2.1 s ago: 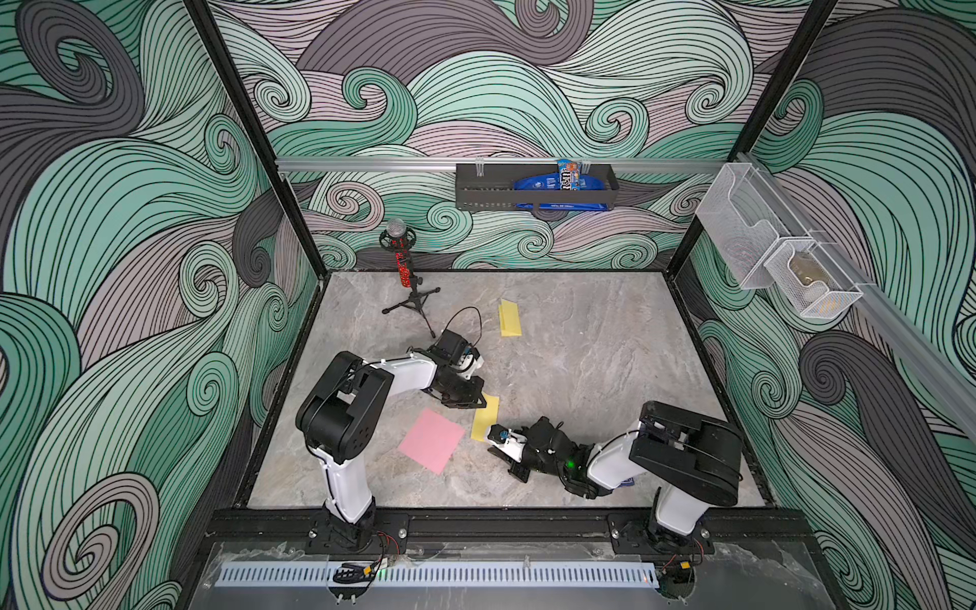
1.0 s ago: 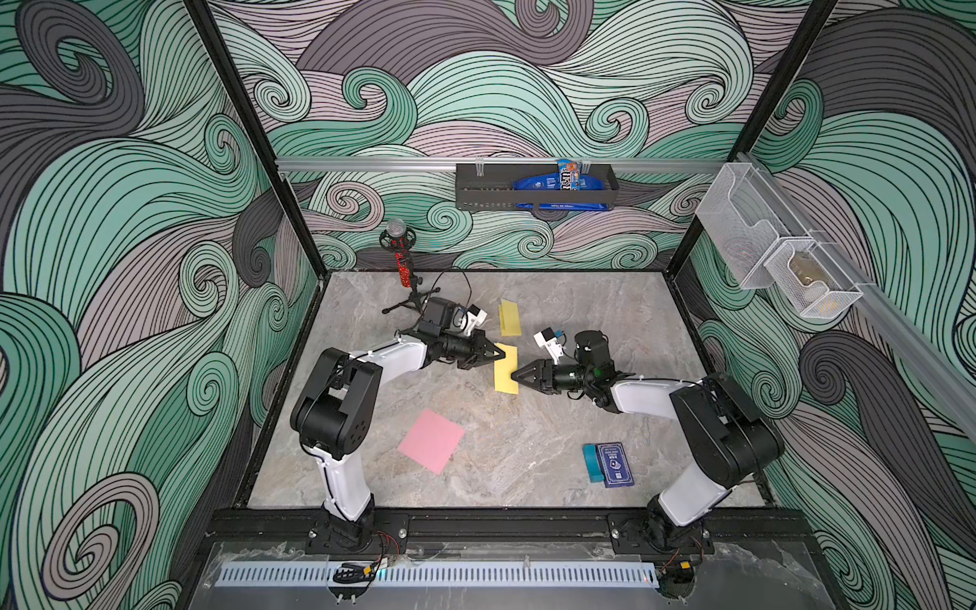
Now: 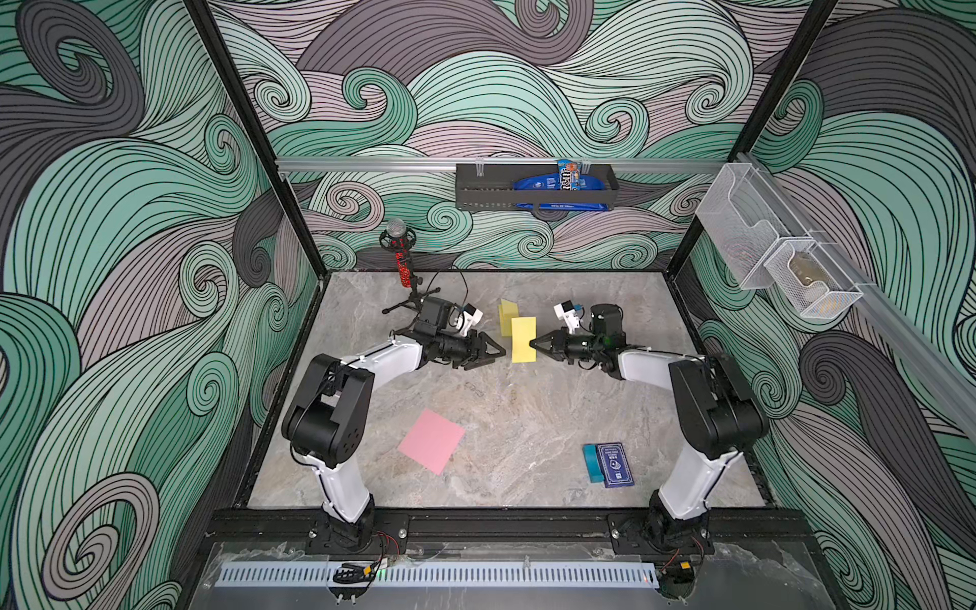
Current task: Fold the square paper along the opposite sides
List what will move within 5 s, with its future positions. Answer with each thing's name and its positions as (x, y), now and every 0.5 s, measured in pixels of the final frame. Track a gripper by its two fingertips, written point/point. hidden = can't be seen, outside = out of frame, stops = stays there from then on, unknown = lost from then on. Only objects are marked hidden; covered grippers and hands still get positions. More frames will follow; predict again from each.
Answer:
yellow folded paper: (523, 340) (542, 301) (540, 311) stops
pink square paper: (432, 441) (432, 441) (432, 441) (432, 441) (432, 441) (432, 441) (431, 441) (431, 438) (439, 426) (447, 418) (447, 418)
left gripper: (505, 352)/(496, 361) (492, 367)/(481, 373) (490, 369)/(480, 375) (489, 369)/(480, 375) (475, 371)/(466, 379) (434, 378)/(428, 390) (427, 382)/(416, 398) (424, 386)/(406, 406) (431, 390)/(413, 408) stops
right gripper: (529, 342)/(531, 345) (545, 303)/(546, 306) (544, 312)/(546, 315) (549, 311)/(554, 316) (532, 338)/(538, 345) (466, 413)/(474, 422) (444, 452)/(451, 457) (435, 465)/(439, 470) (452, 433)/(458, 441) (468, 400)/(476, 410) (470, 418)/(479, 425)

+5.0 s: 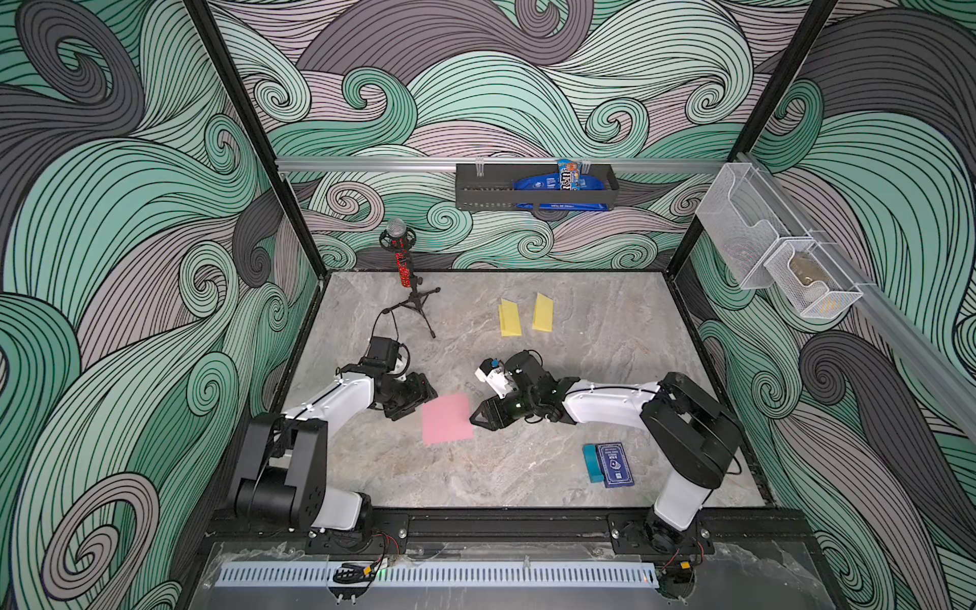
pink square paper: (447, 418) (447, 418) (443, 417) (445, 415) (450, 404) (463, 382) (466, 379) (467, 371) stops
left gripper: (436, 393)/(416, 410) (444, 396)/(424, 412) (444, 396)/(424, 412) (440, 400)/(431, 408) (445, 389)/(443, 393) (458, 367)/(457, 370) (459, 365)/(458, 368) (463, 360)/(461, 363) stops
right gripper: (470, 418)/(479, 425) (461, 424)/(468, 429) (448, 424)/(456, 429) (450, 413)/(458, 418) (470, 392)/(476, 398) (483, 391)/(487, 398) (474, 385)/(476, 392) (475, 379)/(476, 383) (480, 373)/(481, 376) (483, 376)/(485, 379) (491, 363)/(493, 368)

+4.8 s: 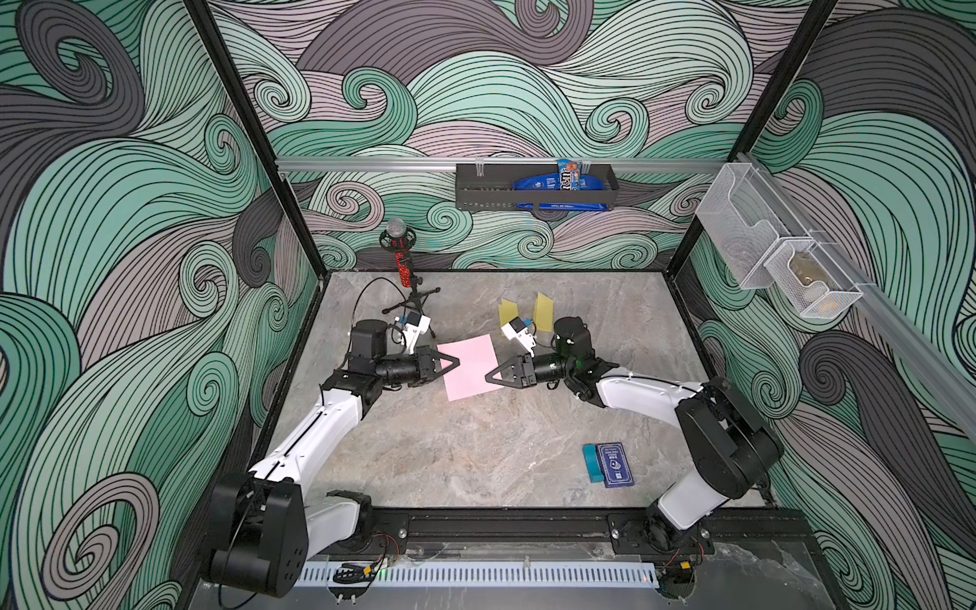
right gripper: (485, 377)/(486, 380) (498, 348)/(501, 355) (488, 364)/(493, 374) (499, 352)/(502, 361) (481, 371)/(483, 375) (469, 378)/(470, 381) (463, 382)/(465, 385) stops

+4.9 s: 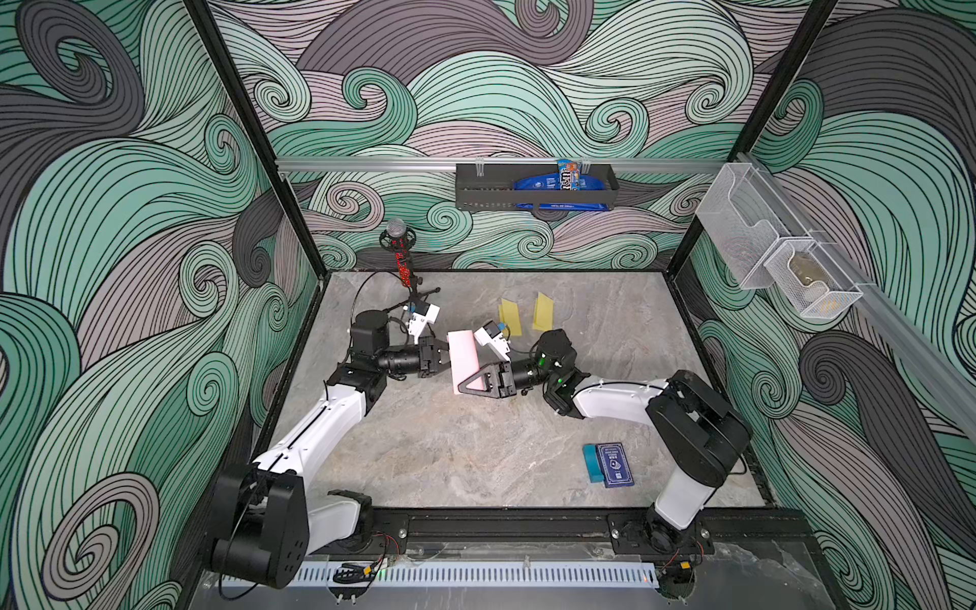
pink square paper: (465, 361) (466, 361) (467, 361) (472, 356) (470, 358) (470, 356) (467, 372) (470, 418) stops
left gripper: (468, 345)/(467, 361) (468, 345)/(467, 361) (465, 337)/(465, 354) (463, 352)/(460, 361) (469, 355)/(466, 362) (470, 350)/(468, 354) (470, 366)/(468, 369) (473, 409)/(471, 412) stops
right gripper: (458, 386)/(459, 389) (458, 386)/(459, 389) (458, 386)/(459, 389) (463, 379)/(464, 383) (462, 381)/(464, 384) (462, 384)/(464, 388) (511, 375)/(509, 396) (503, 395)/(497, 413) (475, 414)/(476, 424) stops

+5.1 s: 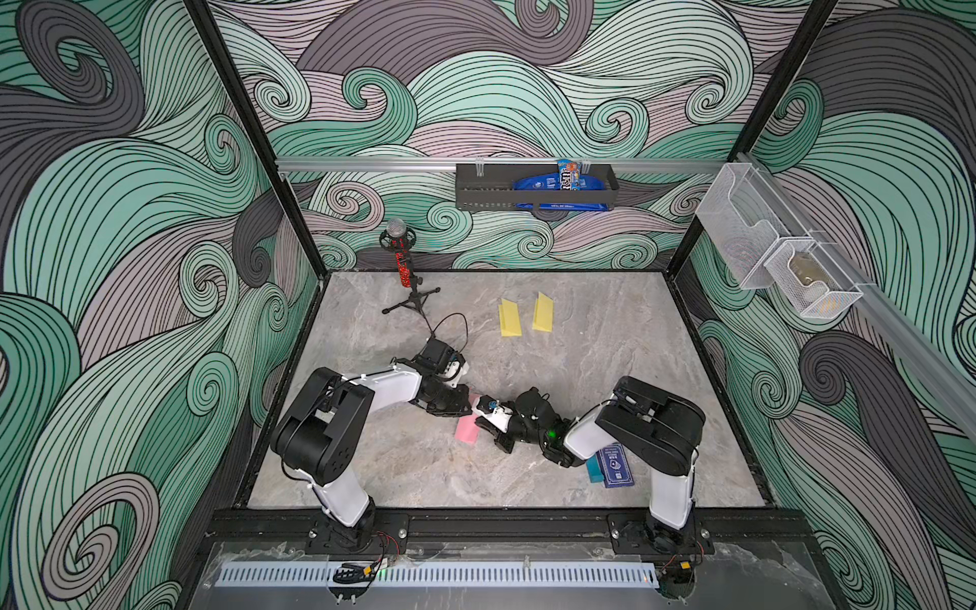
right gripper: (474, 413)/(476, 424) (480, 405)/(481, 413) (474, 404)/(476, 409) (476, 396)/(479, 402) (477, 397)/(480, 403) (472, 410)/(474, 416) (471, 413)/(473, 419) (471, 420)/(473, 426) (469, 432)/(472, 438) (470, 446)/(473, 452) (471, 413)/(474, 419)

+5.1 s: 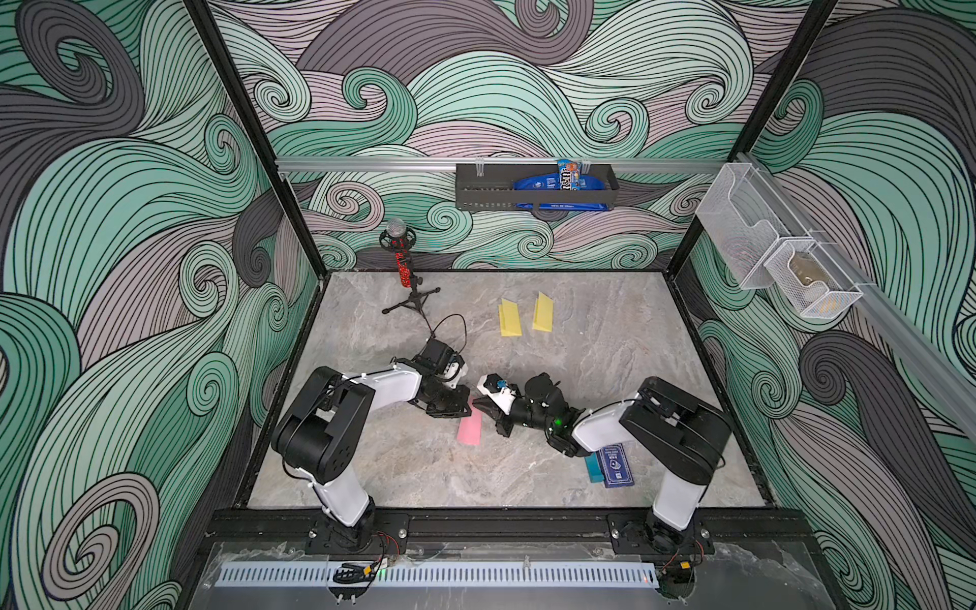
right gripper: (471, 400)/(474, 406) (476, 396)/(479, 401) (477, 393)/(480, 398) (474, 408)/(475, 414) (478, 430)/(479, 437) (491, 440)/(493, 446) (494, 425)/(495, 431) (493, 405)/(494, 411) (487, 397)/(489, 403) (479, 397)/(481, 404) (470, 398)/(473, 404)

